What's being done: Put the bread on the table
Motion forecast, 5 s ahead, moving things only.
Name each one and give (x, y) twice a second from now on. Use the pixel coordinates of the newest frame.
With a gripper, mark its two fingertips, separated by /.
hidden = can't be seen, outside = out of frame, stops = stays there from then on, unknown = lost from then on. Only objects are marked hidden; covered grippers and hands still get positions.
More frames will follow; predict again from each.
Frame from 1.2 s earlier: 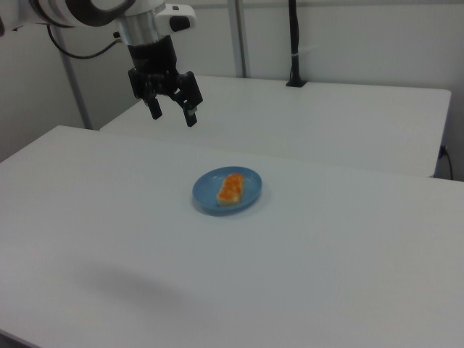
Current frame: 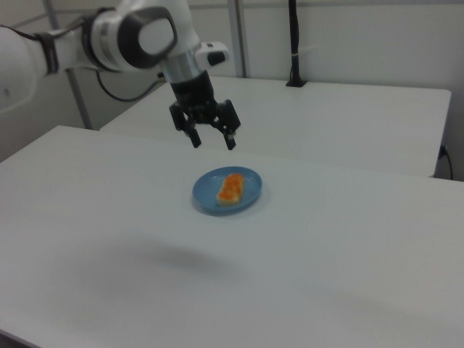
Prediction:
orange-topped bread: (231, 189) (231, 189) (231, 189) (231, 189) (253, 187) (279, 185) (296, 201) (310, 224) (317, 234) stops
gripper: (231, 147)/(199, 146) (237, 170)/(211, 166) (236, 188)/(214, 181) (240, 195)/(219, 189) (238, 191)/(230, 189) (278, 184)/(270, 183) (308, 202)/(298, 202) (324, 232)/(313, 231) (329, 234)/(304, 231) (328, 215)/(297, 208) (266, 164)/(238, 152)

